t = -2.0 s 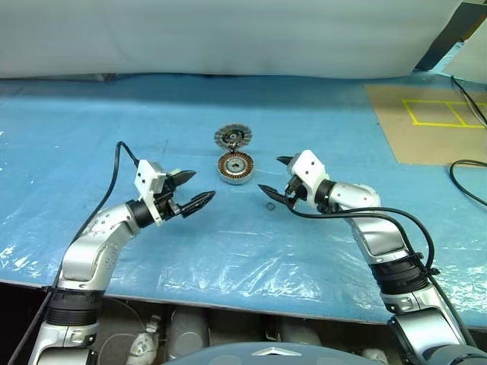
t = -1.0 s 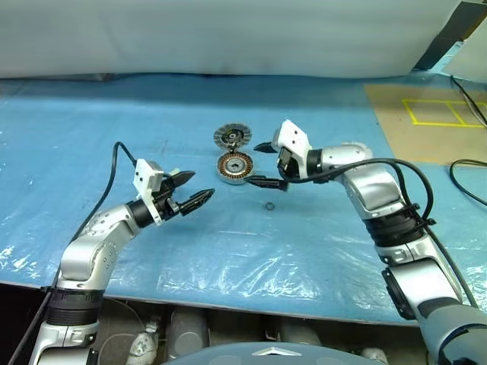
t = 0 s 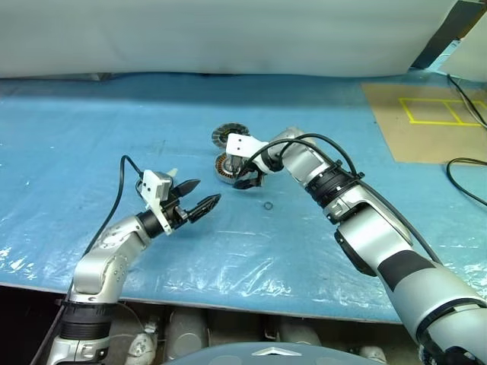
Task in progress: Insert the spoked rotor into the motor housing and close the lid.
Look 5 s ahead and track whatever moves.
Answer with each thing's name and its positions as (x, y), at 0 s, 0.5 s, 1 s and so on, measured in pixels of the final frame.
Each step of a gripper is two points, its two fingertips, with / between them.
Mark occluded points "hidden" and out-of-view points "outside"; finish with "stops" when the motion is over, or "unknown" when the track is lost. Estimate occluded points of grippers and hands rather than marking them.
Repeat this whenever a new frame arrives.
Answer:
motor housing with copper coils: (232, 167) (232, 167) (232, 167) (234, 173) (236, 188) (235, 202) stops
round silver motor lid: (230, 135) (230, 135) (230, 135) (229, 143) (229, 156) (227, 169) (232, 171) stops
left gripper: (200, 180)/(221, 195) (200, 182)/(221, 197) (202, 185)/(222, 199) (205, 186)/(226, 202) (204, 187)/(223, 202) (203, 185)/(222, 201) (206, 185)/(223, 202) (208, 181)/(226, 200) (207, 182)/(225, 202) stops
right gripper: (234, 158)/(232, 186) (234, 160)/(231, 187) (231, 167)/(228, 193) (233, 170)/(231, 186) (234, 183)/(230, 199) (233, 193)/(227, 209) (267, 189)/(258, 208) (281, 185)/(267, 203) (278, 192)/(266, 206) (272, 198)/(266, 207) (271, 200)/(269, 206)

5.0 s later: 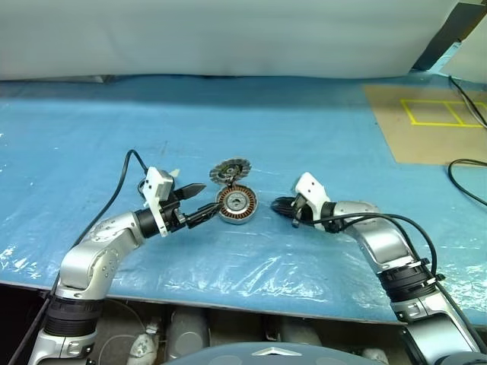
small dark ring: (273, 205) (244, 199) (236, 200) stops
left gripper: (205, 185)/(223, 204) (204, 194)/(221, 218) (205, 199)/(222, 225) (205, 201)/(222, 228) (207, 197)/(224, 225) (211, 195)/(227, 221) (211, 193)/(229, 221) (209, 197)/(227, 223) (207, 202)/(225, 228) (207, 204)/(224, 230) (175, 167)/(196, 189)
right gripper: (273, 201)/(271, 207) (243, 193)/(241, 201) (236, 194)/(234, 202) (233, 197)/(232, 204) (231, 197)/(230, 205) (231, 197)/(230, 204) (236, 187)/(232, 202) (231, 192)/(230, 197) (231, 197)/(230, 200) (229, 192)/(228, 195) (230, 184)/(229, 187)

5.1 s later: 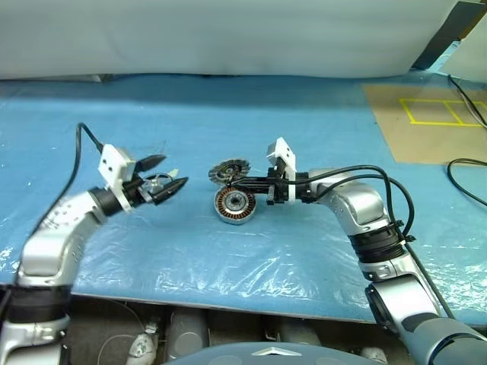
spoked rotor: (155, 186) (158, 185) (159, 184) (159, 183) (159, 182) (159, 182) (172, 186) (185, 189) (220, 195) (233, 196) (234, 199)
left gripper: (166, 157)/(188, 178) (161, 161)/(170, 185) (158, 168)/(163, 190) (156, 169)/(164, 187) (156, 171)/(165, 184) (160, 179)/(164, 186) (171, 182)/(173, 188) (183, 184)/(183, 191) (217, 187)/(219, 198) (230, 187)/(231, 200) (229, 191)/(230, 207)
right gripper: (231, 182)/(230, 185) (259, 193)/(259, 196) (268, 198)/(268, 201) (271, 204)/(271, 207) (273, 208)/(273, 211) (273, 208)/(273, 211) (274, 205)/(274, 208) (275, 202)/(275, 205) (279, 200)/(279, 203) stops

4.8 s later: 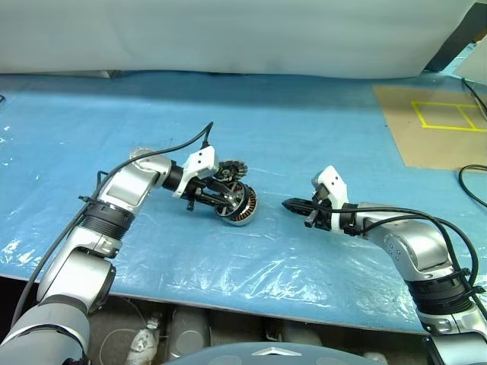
round silver motor lid: (227, 171) (236, 169) (241, 169) (241, 169) (239, 169) (241, 169) (248, 171) (251, 181) (248, 190) (245, 198) (244, 197)
spoked rotor: (232, 199) (238, 200) (241, 200) (240, 200) (239, 201) (240, 200) (244, 200) (246, 199) hidden hidden hidden
left gripper: (230, 191)/(231, 204) (228, 191)/(228, 212) (216, 193)/(222, 212) (206, 191)/(218, 206) (198, 170)/(211, 183) (213, 146)/(219, 152) (248, 149)/(250, 152) (262, 168)/(263, 172) (255, 174)/(255, 178) (244, 176)/(245, 179) (227, 183)/(228, 186)
right gripper: (282, 202)/(282, 205) (276, 193)/(276, 196) (249, 190)/(249, 194) (234, 190)/(234, 194) (247, 192)/(247, 196) (261, 198)/(261, 201) (275, 209)/(275, 212) (280, 210)/(280, 213) (274, 200)/(274, 203) (265, 189)/(265, 192) (252, 181)/(246, 200)

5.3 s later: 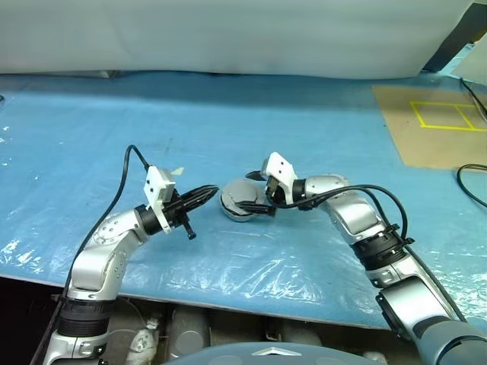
left gripper: (217, 186)/(218, 189) (214, 186)/(215, 189) (211, 185)/(212, 188) (216, 188)/(218, 191) (222, 190)/(224, 193) (227, 192)/(229, 195) stops
right gripper: (245, 176)/(235, 204) (240, 179)/(231, 204) (237, 179)/(228, 202) (238, 180)/(230, 203) (240, 180)/(232, 203) (242, 180)/(234, 203) (244, 179)/(235, 202) (248, 179)/(240, 199) (266, 188)/(269, 191) (255, 194)/(259, 198) (244, 199)/(250, 205)

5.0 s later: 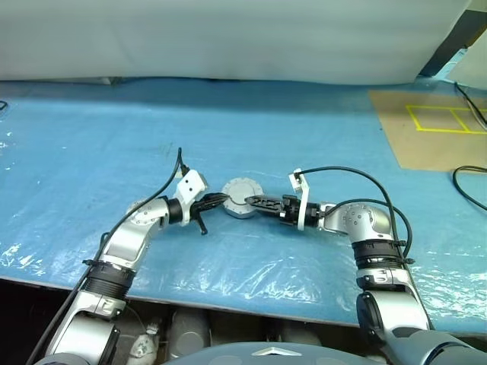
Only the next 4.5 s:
motor housing with copper coils: (242, 199) (243, 197) (243, 196) (238, 191) (231, 186) (224, 176) (217, 162) (215, 163) (213, 164) (203, 154)
round silver motor lid: (243, 196) (243, 195) (243, 192) (238, 188) (232, 183) (224, 172) (217, 160) (215, 162) (213, 163) (203, 153)
left gripper: (228, 195)/(229, 197) (229, 196)/(231, 198) (228, 196)/(230, 198) (218, 184)/(218, 188) (205, 171)/(203, 174) (191, 162)/(189, 166) (196, 164)/(195, 171) (215, 155)/(212, 163) (220, 152)/(217, 159) (207, 142)/(205, 149)
right gripper: (244, 199)/(250, 205) (251, 197)/(255, 203) (254, 195)/(258, 200) (250, 191)/(254, 196) (245, 186)/(249, 192) (239, 177)/(243, 183) (233, 165)/(238, 172) (231, 166)/(236, 173) (230, 167)/(235, 174) (230, 163)/(234, 171)

